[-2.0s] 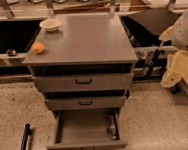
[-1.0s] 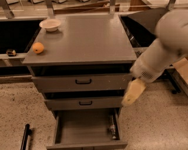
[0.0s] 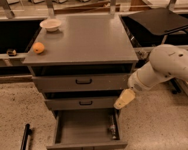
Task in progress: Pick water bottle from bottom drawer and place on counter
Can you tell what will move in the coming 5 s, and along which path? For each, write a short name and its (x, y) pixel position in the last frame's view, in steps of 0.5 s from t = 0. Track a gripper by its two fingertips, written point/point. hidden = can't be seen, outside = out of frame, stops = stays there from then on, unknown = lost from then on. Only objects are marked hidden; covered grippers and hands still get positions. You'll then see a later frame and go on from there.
robot gripper: (115, 107)/(127, 82) (105, 120)/(116, 99) (98, 126)/(110, 104) (96, 125)/(107, 105) (95, 120)/(107, 101) (95, 119)/(107, 101) (95, 118)/(106, 101) (98, 125)/(109, 107) (103, 134)/(113, 114) (102, 134)/(113, 114) (102, 135)/(112, 116)

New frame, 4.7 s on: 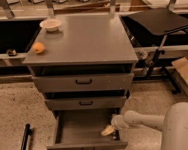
clear plastic water bottle: (112, 126) (112, 126) (112, 126) (112, 126) (112, 126) (112, 126) (109, 130) (105, 133) stops
robot gripper: (102, 134)/(112, 115) (102, 135)/(112, 116) (101, 135)/(111, 117) (100, 136)/(111, 118) (101, 135)/(112, 119) (101, 135)/(112, 119) (101, 134)/(112, 120) stops

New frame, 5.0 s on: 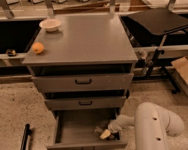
clear plastic water bottle: (105, 134) (105, 134) (105, 134) (105, 134) (105, 134) (107, 134) (110, 133) (113, 132) (113, 129) (111, 122) (109, 110)
robot gripper: (100, 138)/(111, 121) (100, 139)/(109, 122) (100, 140)/(106, 123) (99, 140)/(104, 125) (100, 138)/(103, 127) (102, 138)/(104, 127) (104, 139)/(105, 127) (107, 138)/(106, 126) (107, 136)/(105, 123) (106, 131)/(102, 116) (103, 120)/(99, 104)

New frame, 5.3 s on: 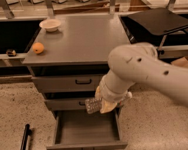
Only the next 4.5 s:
clear plastic water bottle: (107, 102) (110, 97) (115, 84) (118, 68) (113, 52) (109, 26) (110, 13) (111, 15) (110, 22) (102, 31)
robot gripper: (101, 112)/(96, 96) (103, 107)/(98, 91) (109, 94)/(103, 79) (113, 77)/(106, 64) (110, 60)/(101, 48) (104, 34)/(98, 20) (104, 21)/(100, 6) (104, 21)/(103, 8) (103, 27)/(104, 15) (95, 35)/(96, 24)

